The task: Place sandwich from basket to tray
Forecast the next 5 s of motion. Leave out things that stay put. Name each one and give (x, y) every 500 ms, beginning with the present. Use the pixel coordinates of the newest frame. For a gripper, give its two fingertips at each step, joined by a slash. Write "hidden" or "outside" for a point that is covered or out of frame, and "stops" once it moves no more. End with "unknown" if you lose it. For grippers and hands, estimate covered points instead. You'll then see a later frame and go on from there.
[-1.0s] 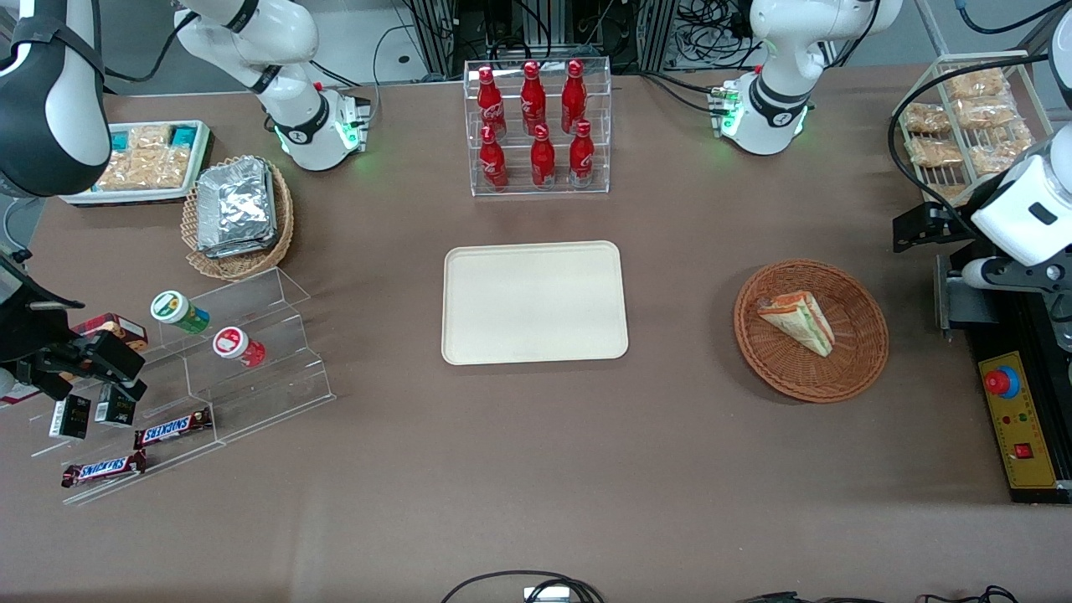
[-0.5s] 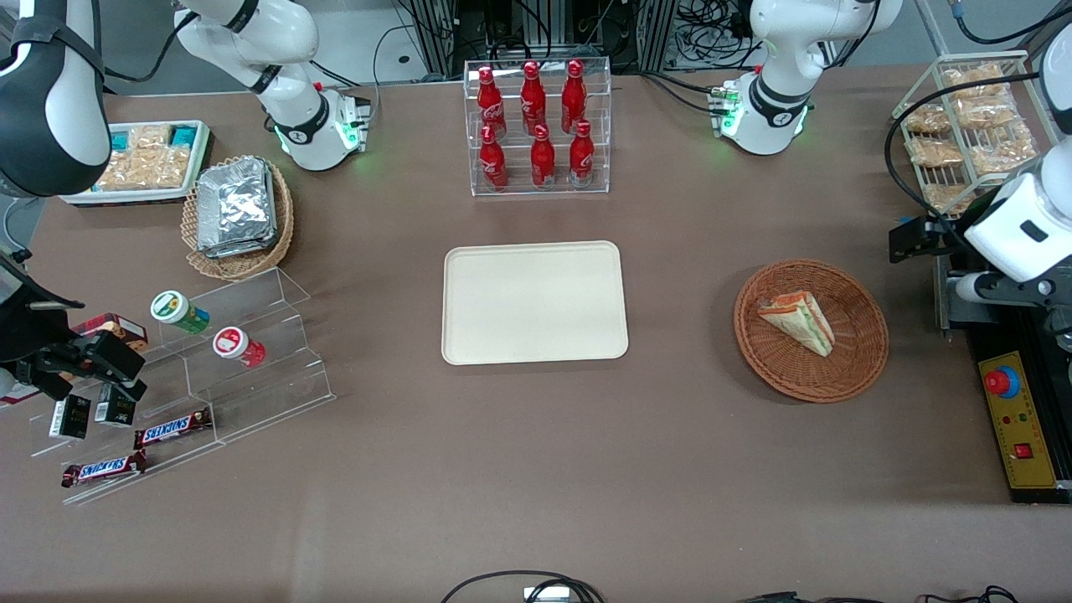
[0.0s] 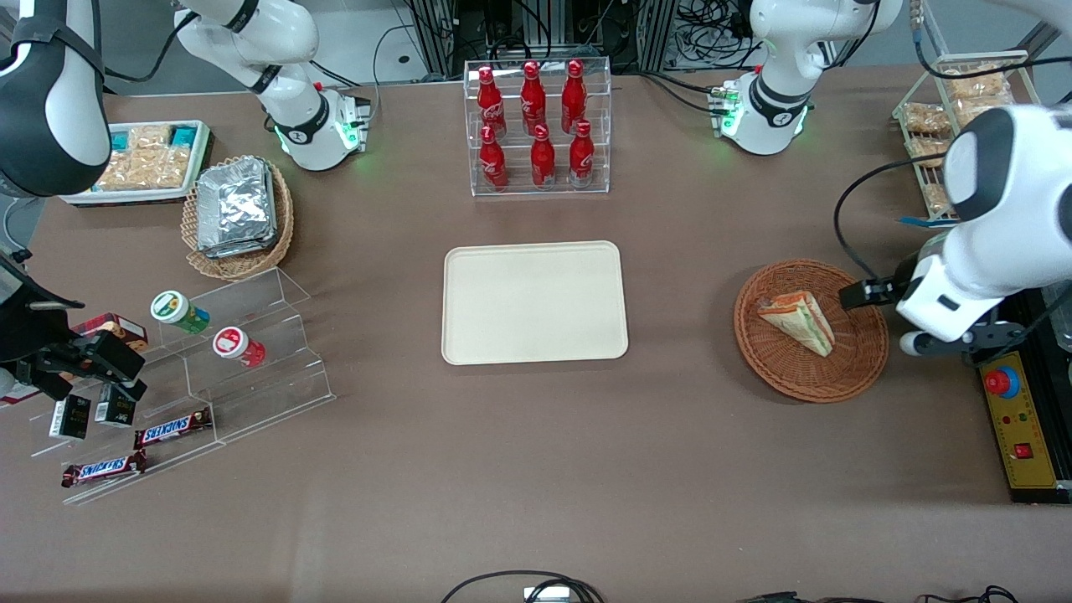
wrapped triangular sandwich: (801, 322) (801, 322) (801, 322) (801, 322) (801, 322) (801, 322) (806, 327) (792, 327) (779, 327) (714, 325) (646, 304)
gripper: (849, 303)/(908, 295) (819, 320)/(866, 300) (800, 322)/(835, 296) (790, 323)/(820, 295) (784, 323)/(810, 295) (788, 320)/(800, 306) (795, 321)/(803, 312) (821, 308)/(828, 303) (786, 307)/(796, 303) (702, 298)/(713, 297) (638, 276)/(649, 276)

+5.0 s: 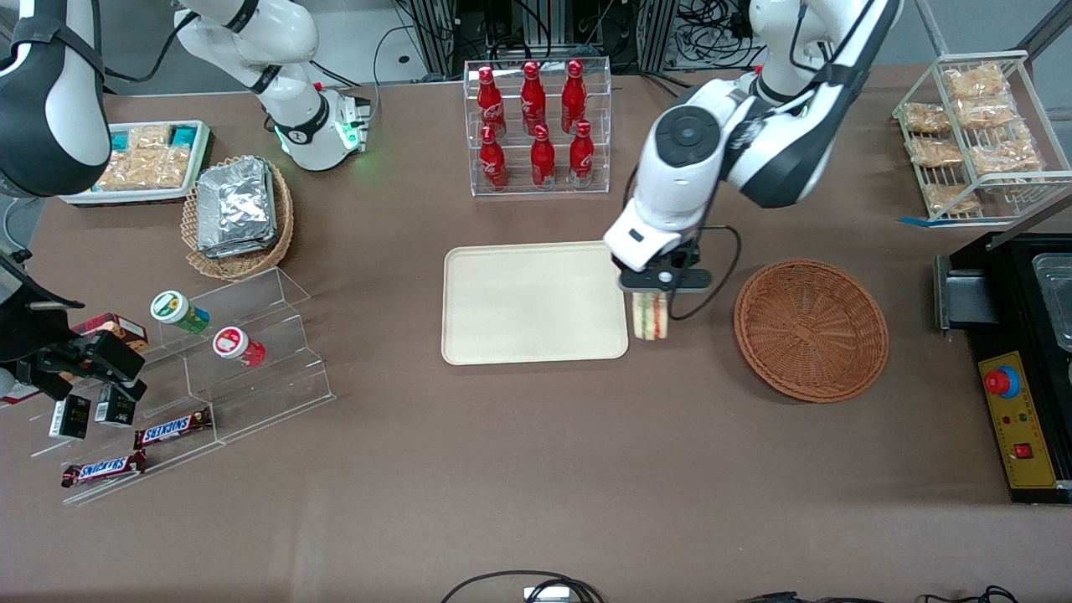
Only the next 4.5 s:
wrapped triangular sandwich: (650, 305) (601, 297) (593, 294) (587, 292) stops
gripper: (642, 278)/(653, 278) (591, 274)/(601, 274) (573, 274)/(581, 274) (568, 274)/(590, 275) (555, 286)/(599, 285) (624, 337)/(675, 323) (700, 342)/(753, 321) (810, 309)/(874, 293) (882, 258)/(954, 258) (888, 233)/(961, 243)

